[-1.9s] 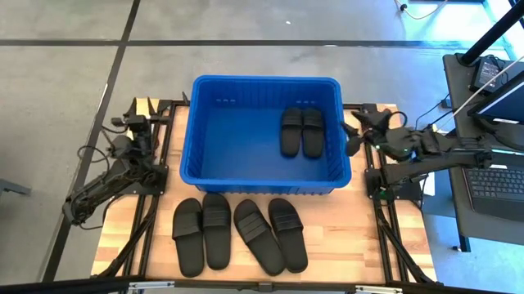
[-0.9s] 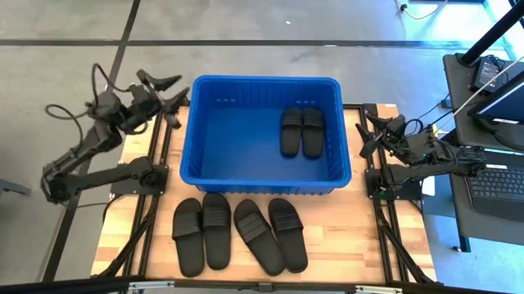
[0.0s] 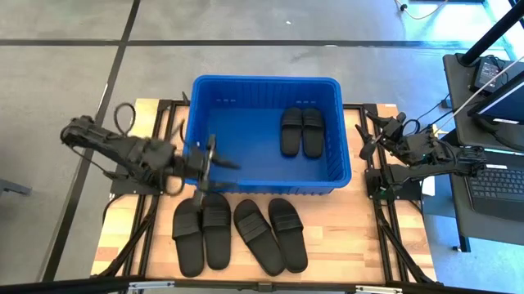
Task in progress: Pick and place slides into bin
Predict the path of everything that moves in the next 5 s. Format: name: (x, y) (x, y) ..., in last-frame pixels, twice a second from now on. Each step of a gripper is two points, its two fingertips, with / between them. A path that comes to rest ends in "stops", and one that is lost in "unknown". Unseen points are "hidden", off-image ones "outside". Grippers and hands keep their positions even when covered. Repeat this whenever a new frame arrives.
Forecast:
black slide sandal: (188, 237) (188, 237) (188, 237) (188, 237) (188, 237) (189, 236) (189, 236) (189, 236) (189, 236) (192, 261) (206, 274)
left gripper: (241, 167)/(236, 185) (226, 211)/(224, 229) (209, 234)/(209, 252) (186, 231)/(196, 243) (182, 226)/(195, 234) (184, 221)/(196, 228) (186, 218)/(196, 223) (189, 217)/(194, 220) (190, 217)/(194, 220) (195, 241)/(199, 243) (210, 255)/(214, 258)

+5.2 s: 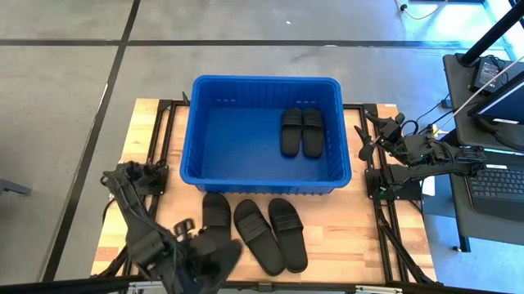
black slide sandal: (215, 276) (252, 207) (251, 140) (233, 130) (221, 125) (221, 128) (221, 132) (220, 133) (219, 131) stops
left gripper: (219, 259)/(223, 262) (258, 191)/(261, 194) (254, 127)/(257, 129) (235, 119)/(239, 122) (223, 115)/(226, 118) (221, 117)/(224, 120) (220, 119)/(223, 122) (220, 120)/(223, 122) (218, 118)/(222, 121) stops

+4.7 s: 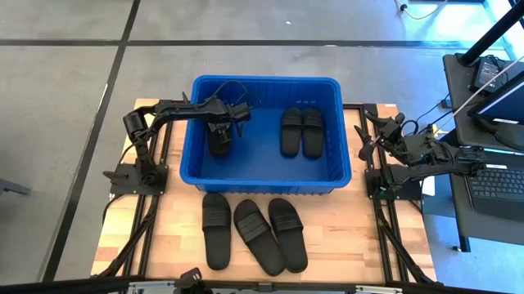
left gripper: (218, 116)/(222, 118) (218, 116)/(222, 119) (216, 116)/(224, 120) (214, 117)/(225, 122) (214, 121)/(226, 125) (217, 130)/(230, 133) (219, 132)/(233, 136) (216, 150)/(231, 155) (212, 202)/(227, 208) (210, 232)/(224, 237) (210, 227)/(224, 231)

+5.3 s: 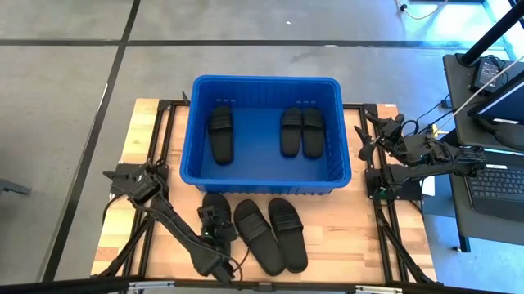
black slide sandal: (217, 231) (217, 231) (217, 231) (216, 232) (216, 237) (218, 245) (226, 246) (249, 176) (245, 132) (244, 129) (244, 126)
left gripper: (210, 223)/(224, 226) (210, 218)/(224, 222) (211, 213)/(224, 217) (214, 213)/(221, 215) (215, 216)/(219, 219) (218, 222)/(222, 225) (229, 223)/(233, 225) (247, 158)/(251, 160) (242, 118)/(246, 119) stops

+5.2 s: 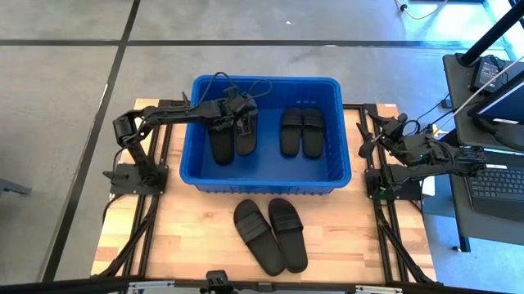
black slide sandal: (244, 124) (245, 127) (246, 130) (244, 132) (243, 133) (243, 134) (243, 135) (244, 138) (244, 139) (244, 137) (243, 135)
left gripper: (242, 113)/(246, 114) (243, 115)/(247, 117) (243, 119)/(247, 120) (242, 120)/(246, 122) (242, 122)/(246, 123) (242, 122)/(246, 124) (242, 123)/(246, 125) (242, 125)/(246, 127) (242, 127)/(246, 129) (242, 125)/(246, 126) (241, 122)/(246, 124)

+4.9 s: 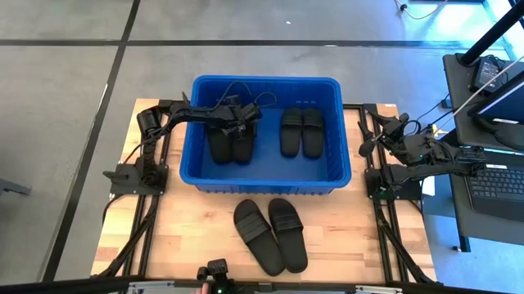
black slide sandal: (219, 135) (219, 135) (219, 135) (219, 135) (219, 135) (219, 135) (217, 137) (213, 142) stops
black slide sandal: (243, 135) (243, 136) (248, 136) (246, 135) (247, 139) (245, 141) (244, 143) (244, 151) (244, 153) (241, 155) (242, 157)
left gripper: (242, 123)/(246, 124) (239, 121)/(248, 124) (240, 118)/(253, 122) (239, 117)/(252, 120) (240, 120)/(253, 123) (239, 122)/(252, 125) (238, 126)/(252, 128) (238, 133)/(251, 136) (237, 134)/(251, 137) (235, 135)/(249, 138) (232, 137)/(246, 140)

